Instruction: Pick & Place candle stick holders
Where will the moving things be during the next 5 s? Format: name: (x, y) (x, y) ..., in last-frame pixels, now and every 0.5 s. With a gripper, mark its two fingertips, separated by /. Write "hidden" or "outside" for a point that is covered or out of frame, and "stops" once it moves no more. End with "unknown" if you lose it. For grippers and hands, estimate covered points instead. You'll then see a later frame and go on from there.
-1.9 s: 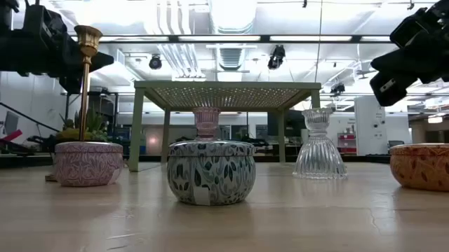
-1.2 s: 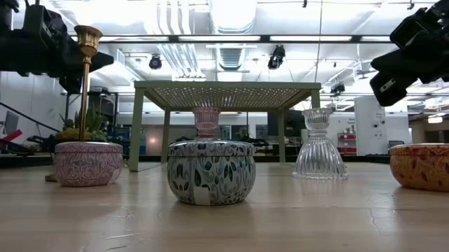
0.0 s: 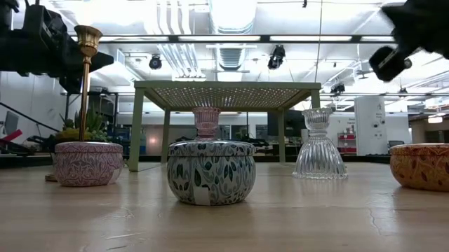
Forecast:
robot's right gripper: (385, 8)/(385, 8) outside outside outside outside outside outside outside outside outside outside

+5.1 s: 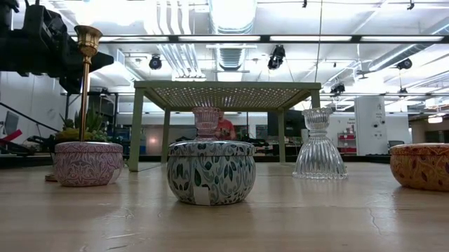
brass candlestick holder: hidden hidden hidden (394, 21) (334, 20) (291, 28) (282, 38) (272, 49) (268, 53) stops
robot's right gripper: outside outside outside (379, 10)/(380, 12) (306, 11)/(308, 12) (278, 33)/(280, 33) (262, 61)/(264, 60) (258, 73)/(260, 72) (257, 75)/(261, 74) (256, 73)/(265, 72) (271, 73)/(281, 72)

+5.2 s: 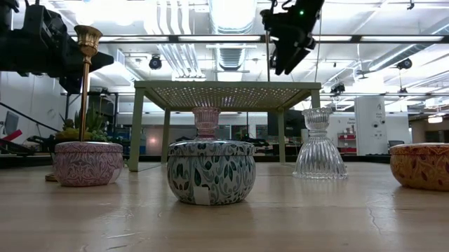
orange patterned round tin: (429, 167) (429, 167) (429, 167) (429, 167) (429, 160) (426, 158) (417, 167) (417, 167) (417, 167) (417, 167) (415, 162)
robot's right gripper: (279, 74)/(286, 74) (300, 62)/(304, 67) (342, 36)/(335, 53) (412, 71)/(385, 90) outside/(418, 148) outside/(414, 144) (431, 146)/(399, 148) (421, 161)/(392, 165) (422, 173)/(399, 175) (414, 172)/(395, 174) (408, 161)/(391, 166)

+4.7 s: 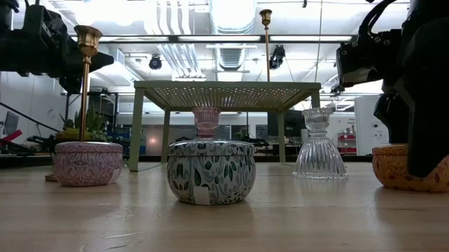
orange patterned round tin: (417, 167) (413, 158) (402, 106) (311, 48) (281, 57) (277, 73) (276, 83) stops
robot's right gripper: (415, 172)/(397, 174) (412, 161)/(395, 168) (398, 107)/(384, 121) (304, 45)/(307, 63) (273, 57)/(284, 67) (264, 77)/(277, 85) (266, 85)/(280, 91) (267, 88)/(282, 94) (269, 68)/(284, 77) (285, 24)/(294, 45) (317, 32)/(327, 54)

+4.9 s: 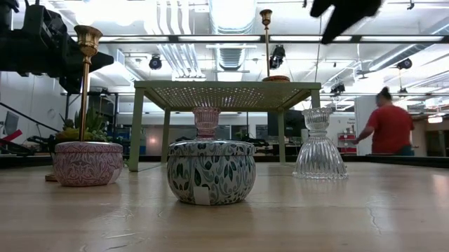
clear ribbed glass candle holder: (319, 145) (319, 145) (319, 145) (319, 145) (319, 145) (319, 145) (319, 139) (307, 124) (289, 50) (282, 38) (283, 57)
robot's right gripper: (314, 21)/(323, 45) (334, 98)/(346, 112) (318, 117)/(333, 125) (306, 133)/(325, 137) (305, 129)/(319, 132) (307, 129)/(315, 131) (306, 128)/(313, 130) (295, 111)/(301, 114) (279, 38)/(284, 44) (277, 25)/(284, 28) (279, 52)/(286, 55)

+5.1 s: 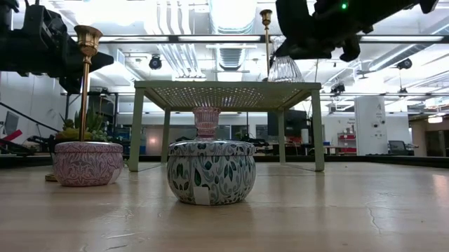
robot's right gripper: (280, 55)/(287, 57) (281, 61)/(288, 63) (279, 60)/(289, 62) (278, 45)/(293, 51) (291, 7)/(302, 22) (316, 9)/(313, 33) (355, 54)/(355, 55) (359, 60)/(358, 61) (366, 5)/(366, 5) (369, 35)/(369, 35) (378, 14)/(378, 14)

